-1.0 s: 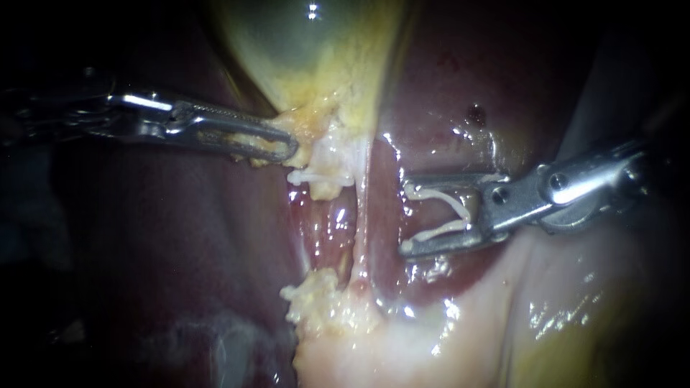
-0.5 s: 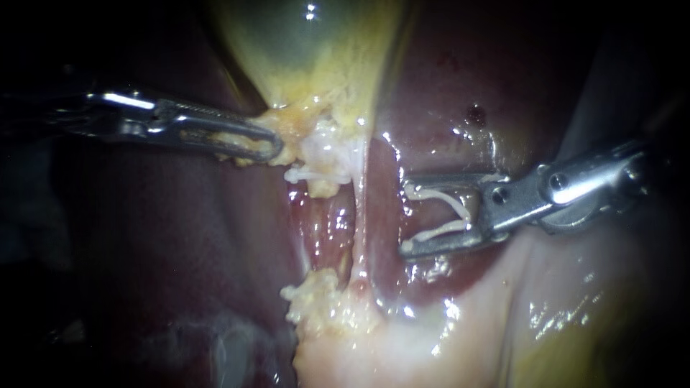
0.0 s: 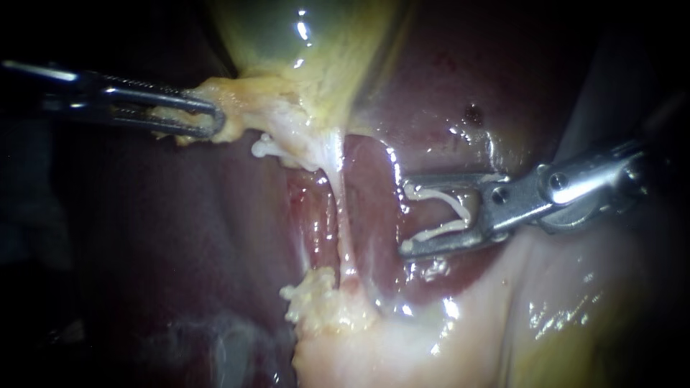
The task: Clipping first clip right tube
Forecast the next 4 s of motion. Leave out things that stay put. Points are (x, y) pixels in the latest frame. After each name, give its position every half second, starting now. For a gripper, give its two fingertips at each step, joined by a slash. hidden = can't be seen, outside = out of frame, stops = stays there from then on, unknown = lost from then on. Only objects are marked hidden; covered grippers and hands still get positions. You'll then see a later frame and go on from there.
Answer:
white surgical clip: (440, 213) (417, 227) (384, 235) (355, 246) (339, 263) (327, 286) (321, 295) (314, 293) (308, 281)
thin pink tissue tube: (342, 218) (342, 218) (341, 219) (339, 219) (340, 219) (337, 225) (328, 230) (322, 228) (321, 227)
right gripper: (404, 182)/(400, 251) (385, 198)/(378, 261) (359, 210)/(348, 264) (333, 223)/(321, 272) (316, 242)/(306, 289) (302, 265)/(291, 313) (293, 273)/(288, 322) (284, 276)/(279, 316) (275, 272)/(272, 291)

